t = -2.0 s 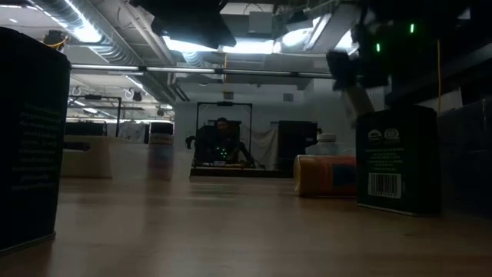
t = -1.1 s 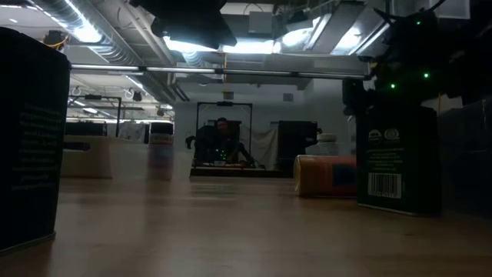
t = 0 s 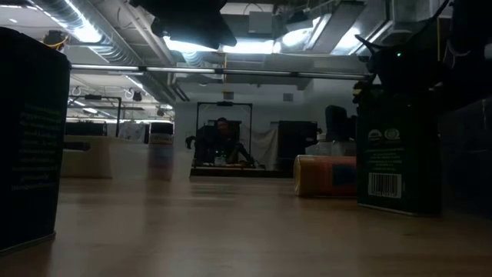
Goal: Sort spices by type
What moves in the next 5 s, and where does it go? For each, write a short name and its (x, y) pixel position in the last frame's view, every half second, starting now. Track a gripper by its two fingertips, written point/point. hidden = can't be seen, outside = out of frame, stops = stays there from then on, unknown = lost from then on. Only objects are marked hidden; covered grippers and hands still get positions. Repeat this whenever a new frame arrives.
dark green spice tin: (398, 160) (398, 160) (398, 160) (398, 160) (398, 160) (398, 160) (398, 160) (398, 160) (398, 160) (401, 160) (417, 142)
robot's left gripper: (220, 46)/(235, 44) (220, 46)/(235, 44) (220, 46)/(235, 44) (225, 56)/(237, 54) (256, 45)/(265, 27) (279, 53)/(277, 31) (255, 61)/(244, 39) (252, 65)/(242, 44) stops
robot's right gripper: (327, 137)/(342, 141) (321, 138)/(339, 142) (319, 124)/(336, 129) (318, 83)/(331, 95) (314, 53)/(318, 72) (313, 4)/(311, 34) outside/(333, 22) (356, 29)/(377, 68) (369, 88)/(394, 112) (380, 138)/(399, 147) (390, 70)/(399, 78)

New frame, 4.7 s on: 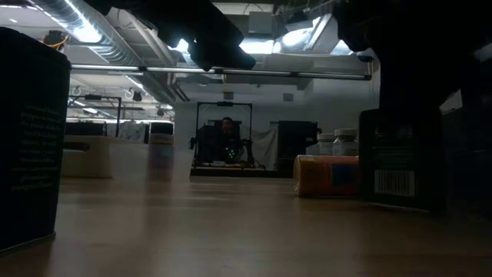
dark green spice tin: (403, 159) (426, 130) (450, 100) (471, 84) (478, 112) hidden hidden hidden hidden hidden hidden
robot's left gripper: (253, 65)/(241, 45) (253, 65)/(241, 45) (253, 65)/(241, 45) (252, 65)/(241, 45) (252, 65)/(241, 44) (252, 65)/(241, 44) (252, 65)/(241, 44) (243, 50)/(226, 23) outside outside outside
robot's right gripper: (383, 136)/(395, 143) (399, 22)/(407, 32) (432, 51)/(437, 54) (458, 97)/(461, 93) (460, 150)/(461, 143) (488, 155)/(488, 144) outside (467, 76)/(470, 74) (409, 44)/(417, 53) outside outside

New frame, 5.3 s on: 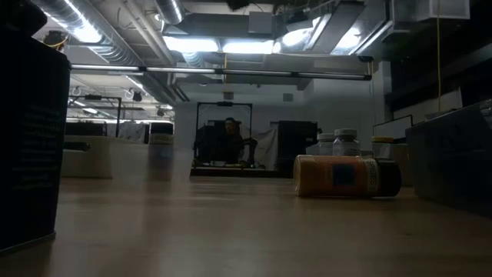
dark green spice tin: (29, 141) (29, 141) (29, 141) (27, 139) (85, 94) (144, 48) (218, 16) (355, 38) (464, 58) (465, 64) (474, 52)
robot's left gripper: outside outside outside outside (5, 119)/outside (6, 119)/outside (14, 119)/outside (52, 122)/outside (57, 113)/outside (64, 114)/outside (83, 117)/(15, 94)
robot's right gripper: outside outside outside/(59, 29) outside/(52, 62) outside/(45, 101) outside/(43, 33) outside outside (490, 24)/(488, 34) outside outside

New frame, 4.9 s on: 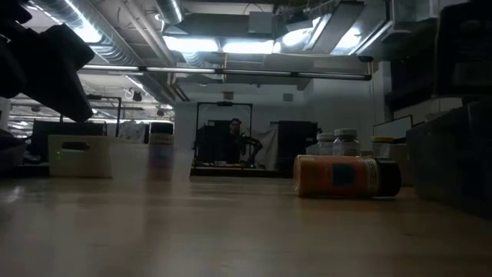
orange spice bottle with black cap: (347, 176) (347, 176) (347, 176) (347, 176) (347, 176) (347, 176) (347, 176) (343, 176) (328, 165) (300, 112) (272, 58)
dark gray plastic bin: (455, 158) (455, 158) (456, 158) (462, 159) (467, 160) stops
robot's left gripper: (83, 117)/(15, 94) (87, 117)/(23, 93) (101, 105)/(43, 73) (175, 81)/(156, 45) (254, 60)/(265, 30) (288, 42)/(301, 10) (333, 74)/(351, 53) (337, 157)/(356, 158) (307, 181)/(320, 188) (303, 185)/(312, 191) (305, 112)/(313, 107)

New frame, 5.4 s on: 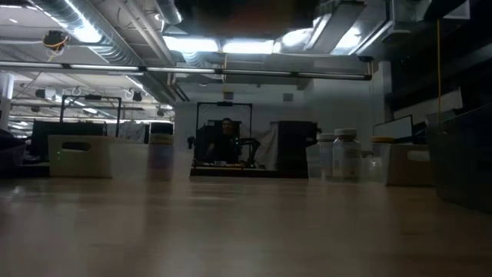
orange spice bottle with black cap: (250, 15) (195, 9) (141, 3) (108, 0) hidden hidden hidden (149, 0) (160, 7) (177, 35) (195, 63)
robot's left gripper: (238, 36)/(235, 22) (148, 47)/(131, 30) (143, 2)/outside outside outside outside outside outside (190, 9)/outside (165, 12)/outside (152, 20)/(150, 17)
robot's right gripper: outside/(434, 20) outside/(338, 29) outside outside outside outside outside outside outside outside/(213, 23) (210, 48)/(223, 60)

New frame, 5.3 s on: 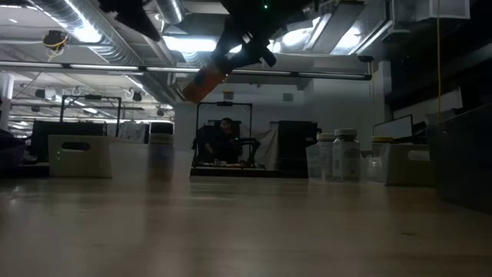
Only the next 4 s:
orange spice bottle with black cap: (206, 80) (204, 79) (201, 78) (195, 72) (195, 72) (183, 74) (164, 115) (161, 122) (160, 130)
robot's left gripper: (157, 36)/(160, 39) (187, 44)/(186, 44) (203, 74)/(202, 77) (207, 77)/(208, 79) (206, 78)/(207, 80) (190, 81)/(193, 82) (171, 117)/(177, 119) (170, 125)/(178, 124) (163, 135)/(171, 134)
robot's right gripper: (213, 54)/(224, 65) (214, 57)/(227, 70) (212, 53)/(224, 68) (206, 41)/(216, 59) (205, 40)/(218, 61) (231, 36)/(245, 57) (260, 41)/(273, 56) (256, 62)/(269, 75) (243, 41)/(253, 60)

